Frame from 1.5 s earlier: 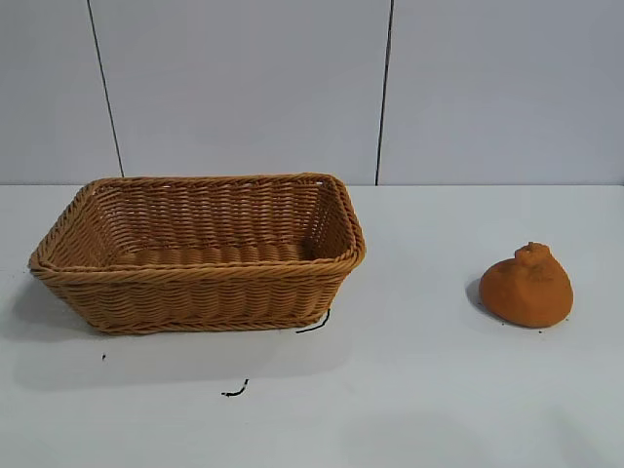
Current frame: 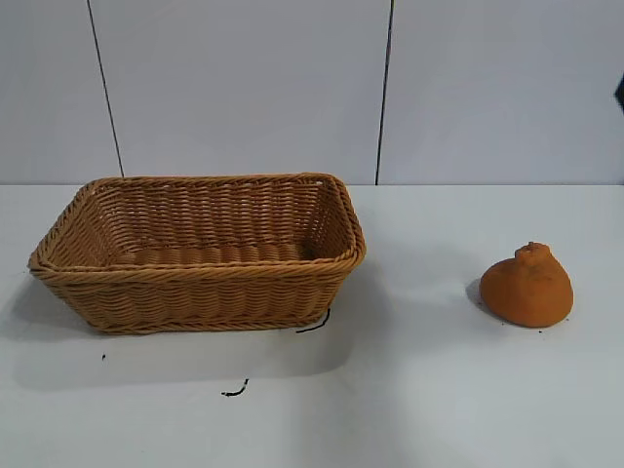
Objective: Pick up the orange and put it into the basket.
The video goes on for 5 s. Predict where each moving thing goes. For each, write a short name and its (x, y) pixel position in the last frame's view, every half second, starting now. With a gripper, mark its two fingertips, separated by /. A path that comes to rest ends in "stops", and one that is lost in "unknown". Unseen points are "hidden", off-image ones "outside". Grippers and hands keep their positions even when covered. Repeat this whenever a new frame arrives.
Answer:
orange with knobby top: (527, 288) (527, 288) (526, 289) (488, 222) (450, 155) (412, 87) (278, 151) (257, 233) (253, 250) stops
black robot gripper: outside (510, 215)/(603, 218) (491, 292)/(579, 294) (463, 227)/(528, 225) (435, 161)/(476, 155) (407, 95)/(424, 86) (265, 153)/(296, 138) (217, 212)/(290, 193) (290, 154)/(370, 139) (431, 130)/(514, 122) outside

